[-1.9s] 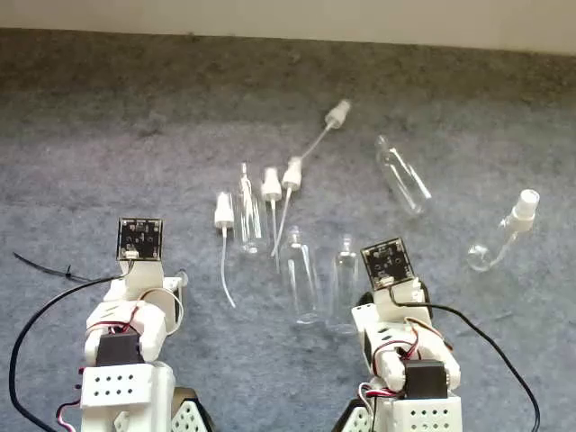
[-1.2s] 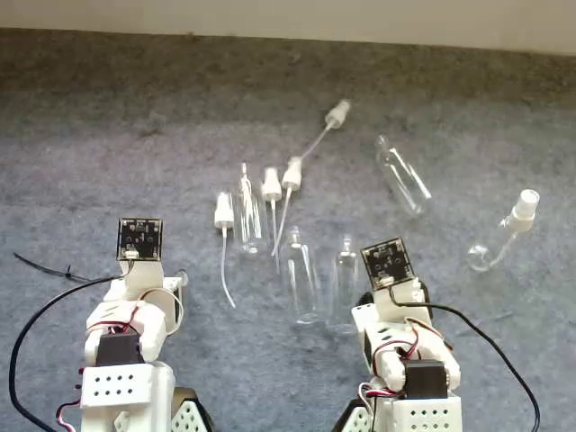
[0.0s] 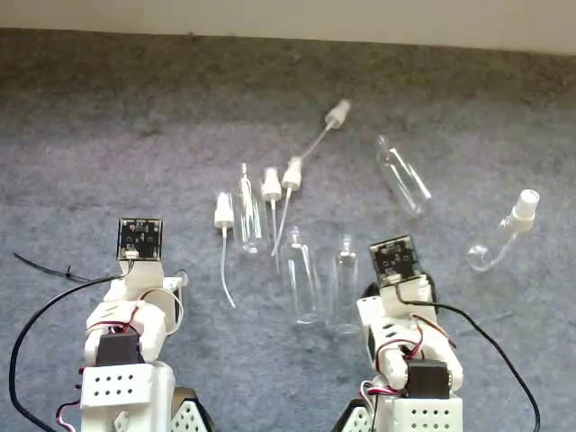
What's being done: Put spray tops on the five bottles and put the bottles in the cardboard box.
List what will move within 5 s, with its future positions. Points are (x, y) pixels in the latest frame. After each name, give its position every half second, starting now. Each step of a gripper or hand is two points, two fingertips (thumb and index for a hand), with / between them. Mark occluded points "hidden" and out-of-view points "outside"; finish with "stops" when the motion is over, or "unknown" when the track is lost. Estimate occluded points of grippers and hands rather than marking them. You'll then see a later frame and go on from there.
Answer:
clear plastic bottle: (404, 176) (404, 176) (404, 176) (404, 176) (404, 176) (404, 176) (404, 176) (400, 178) (399, 191) (390, 192) (396, 189)
right gripper: (375, 283)/(423, 273) (375, 248)/(422, 237) (372, 212)/(419, 200) (374, 196)/(419, 182) (376, 187)/(419, 171) (379, 186)/(417, 170) (382, 185)/(415, 169) (374, 178)/(409, 166) (377, 187)/(413, 178) (359, 175)/(397, 167) (369, 170)/(407, 165)

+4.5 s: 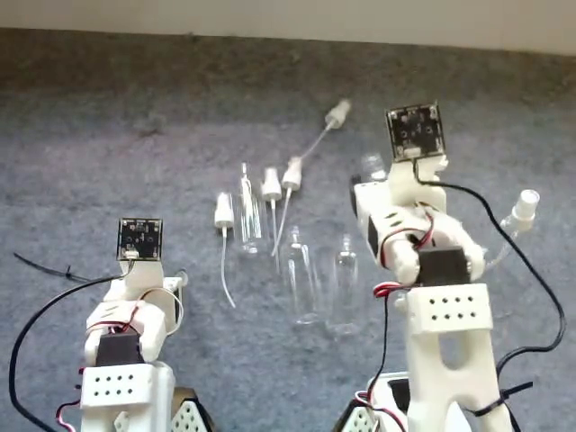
clear plastic bottle: (390, 192) (396, 189) (403, 187) (407, 183) (404, 185) (402, 194) (406, 196) (410, 196) (413, 196) (416, 199) (373, 185)
right gripper: (359, 175)/(397, 167) (369, 170)/(407, 165) (380, 165)/(416, 164) (387, 159)/(423, 160) (383, 161)/(419, 163) (383, 169)/(417, 168) (388, 171)/(424, 170) (392, 171)/(432, 170) (394, 170)/(438, 169) (399, 172)/(450, 172) (402, 166)/(456, 165)

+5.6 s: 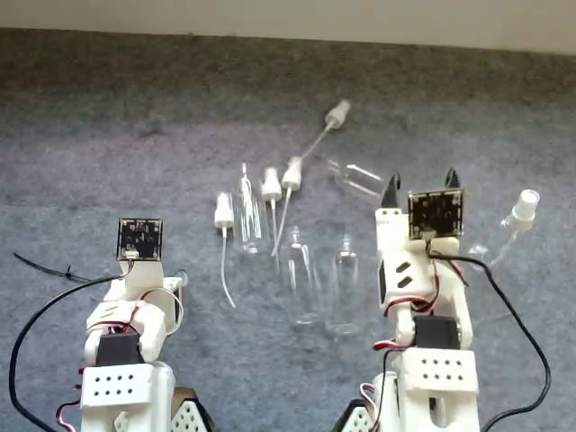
clear plastic bottle: (368, 183) (368, 183) hidden hidden hidden hidden (397, 191) hidden (402, 221) stops
cardboard box: hidden hidden hidden hidden hidden hidden hidden (453, 111) (428, 123) (416, 130) (416, 130)
clear bottle with white spray top: (504, 232) (504, 232) (504, 232) (504, 232) (504, 232) (504, 232) (504, 232) (504, 232) (504, 232) (479, 183) (446, 119)
right gripper: (397, 174)/(452, 168) (367, 200)/(416, 185) (351, 205)/(385, 175) (354, 201)/(378, 169) (364, 186)/(387, 161) (378, 155)/(413, 144) (376, 180)/(413, 171) (388, 203)/(428, 198) (400, 221)/(444, 219) (401, 239)/(446, 239) (397, 258)/(439, 258)
human hand: outside outside outside outside outside outside outside (508, 126)/(527, 118) (529, 180)/(514, 163) (505, 177)/(476, 149) (457, 138)/(435, 100)

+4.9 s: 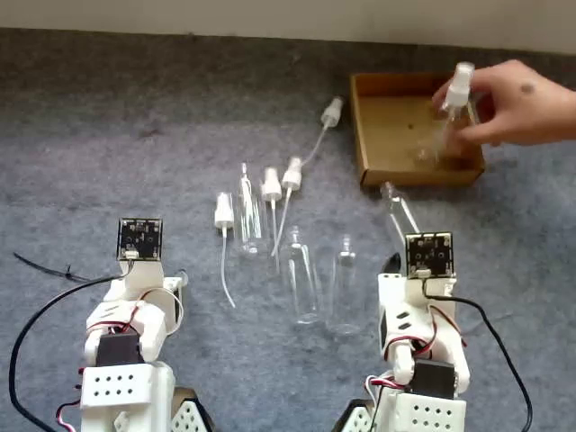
clear bottle with white spray top: (446, 118) (446, 122) (463, 143) (526, 210) (522, 214) stops
right gripper: (397, 253)/(440, 253) (396, 280)/(433, 278) (396, 301)/(427, 299) stops
human hand: (457, 136)/(435, 100) (455, 147)/(435, 100) (468, 172)/(450, 120) (529, 239)/(507, 197) outside outside outside outside outside outside outside

